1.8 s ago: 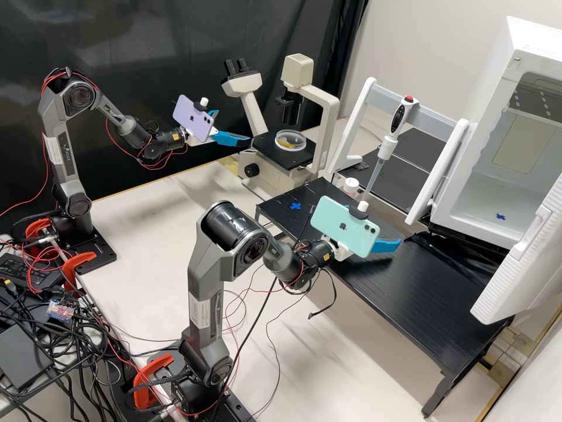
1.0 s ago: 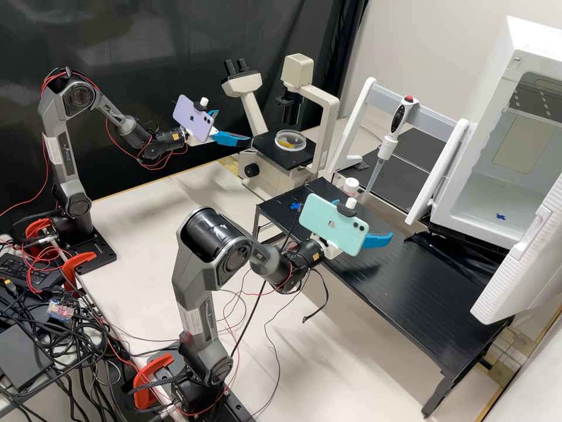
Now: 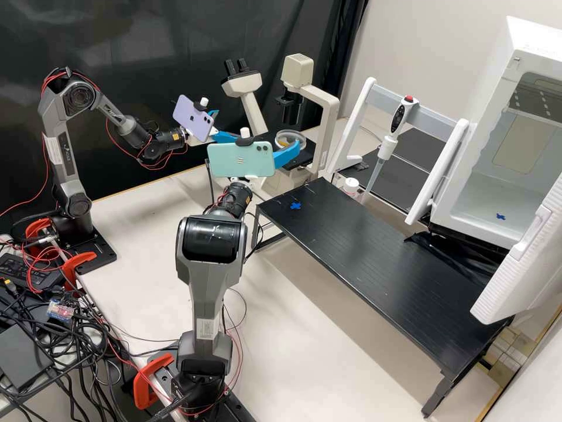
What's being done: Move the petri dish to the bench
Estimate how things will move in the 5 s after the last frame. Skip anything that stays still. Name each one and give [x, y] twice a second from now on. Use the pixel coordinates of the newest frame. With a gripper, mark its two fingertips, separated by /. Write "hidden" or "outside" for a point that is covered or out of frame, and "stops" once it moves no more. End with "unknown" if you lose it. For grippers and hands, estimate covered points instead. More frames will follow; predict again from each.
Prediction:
robot's right gripper: [299, 144]/[247, 141] [293, 134]/[244, 132] [313, 133]/[266, 126] [311, 131]/[266, 127] [304, 139]/[259, 132] [304, 150]/[259, 140] [316, 129]/[270, 124] [313, 116]/[267, 120] [311, 137]/[265, 133] [309, 148]/[265, 138] [313, 138]/[268, 135]

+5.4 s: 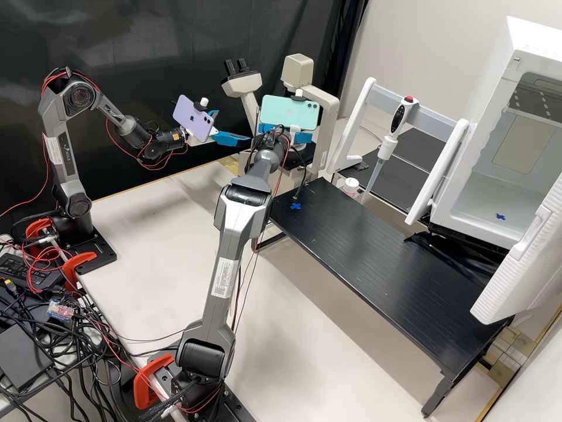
robot's right gripper: [313, 135]/[268, 124] [317, 139]/[272, 131] [308, 145]/[264, 133] [315, 144]/[271, 133] [304, 139]/[283, 135] [302, 138]/[282, 135] [302, 138]/[282, 135] [302, 139]/[281, 136] [301, 145]/[279, 142] [296, 145]/[274, 143] [301, 124]/[278, 124]

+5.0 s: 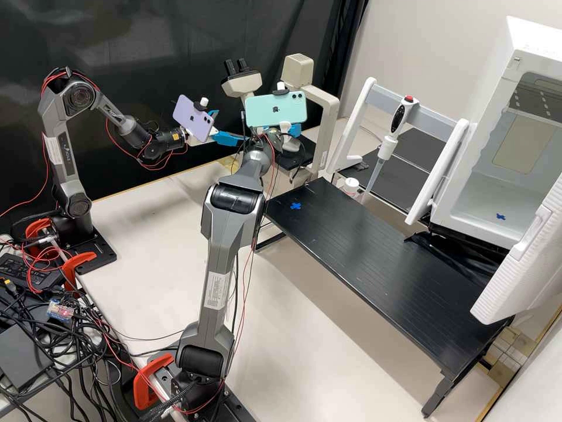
robot's right gripper: [301, 124]/[278, 124] [313, 132]/[265, 133] [313, 135]/[265, 136] [301, 143]/[253, 136] [302, 124]/[253, 118] [314, 134]/[266, 129] [298, 138]/[251, 135] [297, 144]/[251, 141] [302, 148]/[256, 144] [293, 151]/[272, 150] [293, 151]/[272, 150]

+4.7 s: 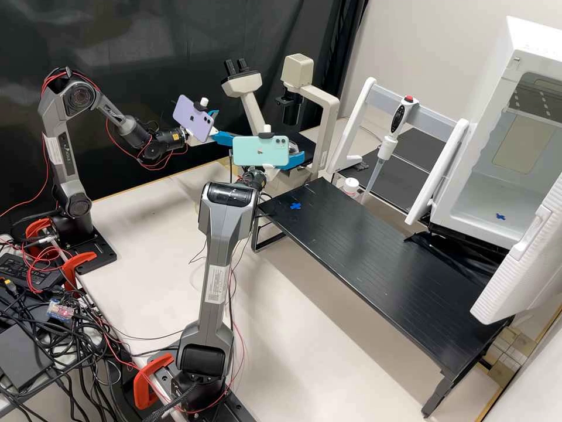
clear round petri dish: [284, 150] [284, 150] [282, 151] [281, 151] [278, 153] [275, 161] [282, 173] [291, 186] [300, 198] [301, 200] [302, 203]
robot's right gripper: [293, 151]/[272, 150] [293, 151]/[272, 150] [292, 151]/[272, 149] [292, 152]/[271, 150] [291, 152]/[270, 150] [286, 162]/[264, 161] [292, 189]/[270, 187] [310, 204]/[288, 198] [322, 208]/[276, 197] [325, 209]/[277, 197] [319, 199]/[269, 188]

